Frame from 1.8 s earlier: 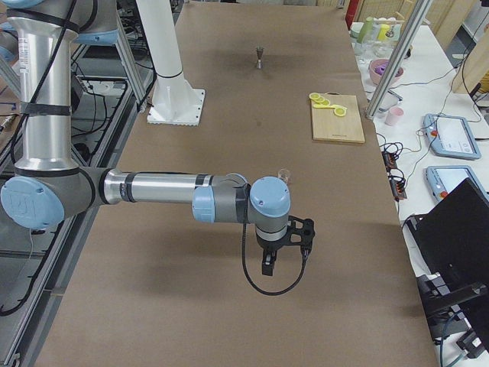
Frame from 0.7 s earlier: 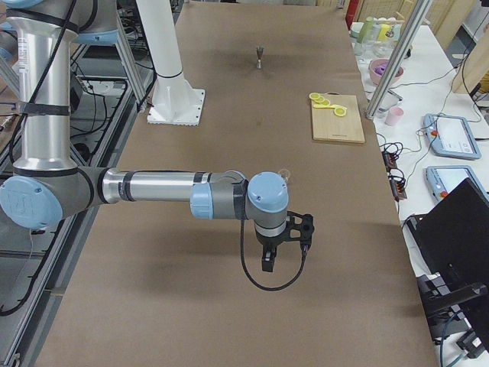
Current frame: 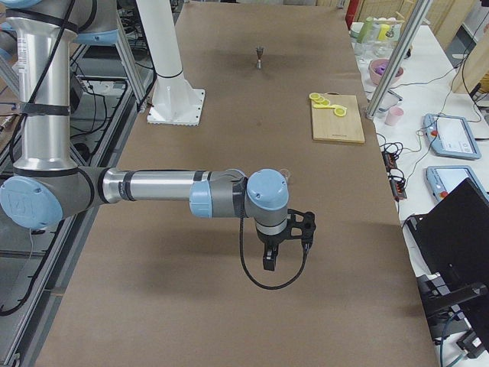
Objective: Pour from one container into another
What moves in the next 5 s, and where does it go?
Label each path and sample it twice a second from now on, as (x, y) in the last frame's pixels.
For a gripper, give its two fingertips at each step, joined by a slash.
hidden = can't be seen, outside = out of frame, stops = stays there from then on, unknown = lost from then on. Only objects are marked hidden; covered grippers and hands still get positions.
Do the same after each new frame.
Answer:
robot's left gripper: outside outside outside outside outside outside outside outside outside/(268, 2) (256, 6)/(260, 13) (252, 17)/(257, 25)
robot's right gripper: (276, 236)/(272, 265) (276, 235)/(272, 264) (274, 236)/(269, 265) (273, 234)/(270, 263) (271, 233)/(271, 262) (270, 231)/(275, 260) (279, 232)/(286, 260) (282, 221)/(289, 250) (283, 220)/(291, 250) (283, 221)/(292, 250) (273, 217)/(277, 245)

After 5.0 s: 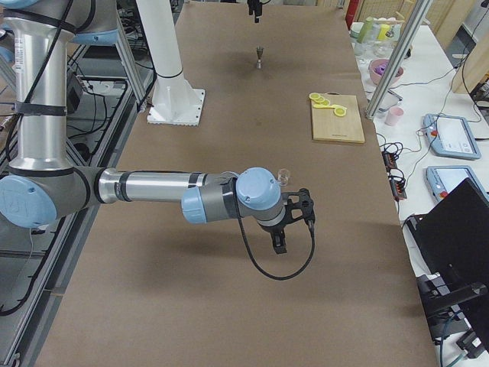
robot's left gripper: (252, 16)/(258, 24) (245, 22)/(250, 29) (241, 21)/(246, 26) (236, 25)/(241, 30) (229, 28)/(232, 32) (230, 34)/(234, 37) (235, 44)/(237, 48) (235, 47)/(234, 52) (241, 44)/(240, 52) (246, 45)/(245, 53) (249, 45)/(248, 53)
robot's right gripper: (276, 217)/(281, 245) (239, 214)/(240, 243) (238, 223)/(240, 251) (240, 235)/(245, 263) (247, 221)/(254, 247) (254, 201)/(265, 222) (251, 185)/(266, 202) (260, 186)/(277, 200) (262, 188)/(282, 198) (262, 184)/(280, 196) (264, 182)/(284, 191)

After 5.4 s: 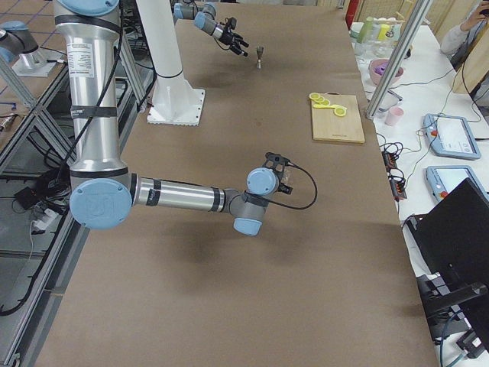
robot's left gripper: (250, 47)/(249, 55) (250, 49)/(249, 57) (251, 50)/(250, 58) (252, 51)/(251, 60) (255, 51)/(255, 59) (258, 52)/(258, 60) (259, 53)/(259, 62) (261, 51)/(262, 60) (262, 54)/(263, 63) stops
robot's right gripper: (265, 180)/(285, 188) (267, 177)/(288, 184) (263, 171)/(284, 175) (269, 178)/(290, 182) (272, 180)/(293, 185) (270, 180)/(290, 184) (273, 179)/(293, 183) (277, 178)/(297, 182) (277, 176)/(297, 181) stops

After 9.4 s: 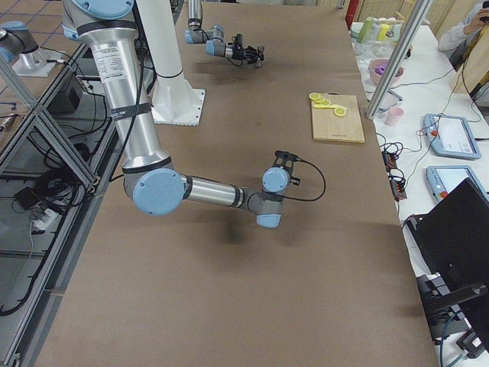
robot's left gripper: (266, 57)/(266, 59) (265, 58)/(265, 60) (262, 62)/(261, 64) (262, 59)/(261, 62) (262, 59)/(261, 61) (261, 61)/(259, 63) (270, 64)/(268, 66) (284, 75)/(281, 77) (284, 82)/(281, 84) (283, 89)/(279, 91) (282, 89)/(279, 91)
robot's right gripper: (279, 175)/(292, 179) (280, 174)/(291, 177) (281, 170)/(292, 173) (282, 158)/(293, 161) (284, 143)/(295, 146) (288, 129)/(299, 132) (293, 120)/(304, 123) (289, 105)/(300, 108) (286, 103)/(297, 103) (286, 107)/(297, 105) (284, 103)/(296, 101)

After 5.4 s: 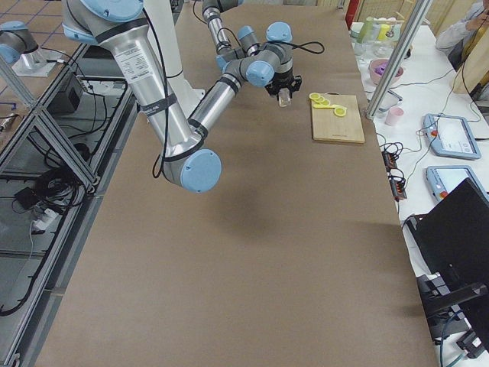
small clear glass cup: (284, 97) (284, 93) (284, 89) (284, 85) (282, 84) (279, 83) (278, 82) (277, 80) (277, 79) stops
robot's right gripper: (280, 100)/(291, 98) (274, 96)/(286, 93) (278, 93)/(289, 90) (280, 88)/(291, 85) (276, 88)/(287, 85) (274, 87)/(285, 84) (273, 86)/(283, 84) (272, 84)/(283, 81) (272, 82)/(282, 79) stops

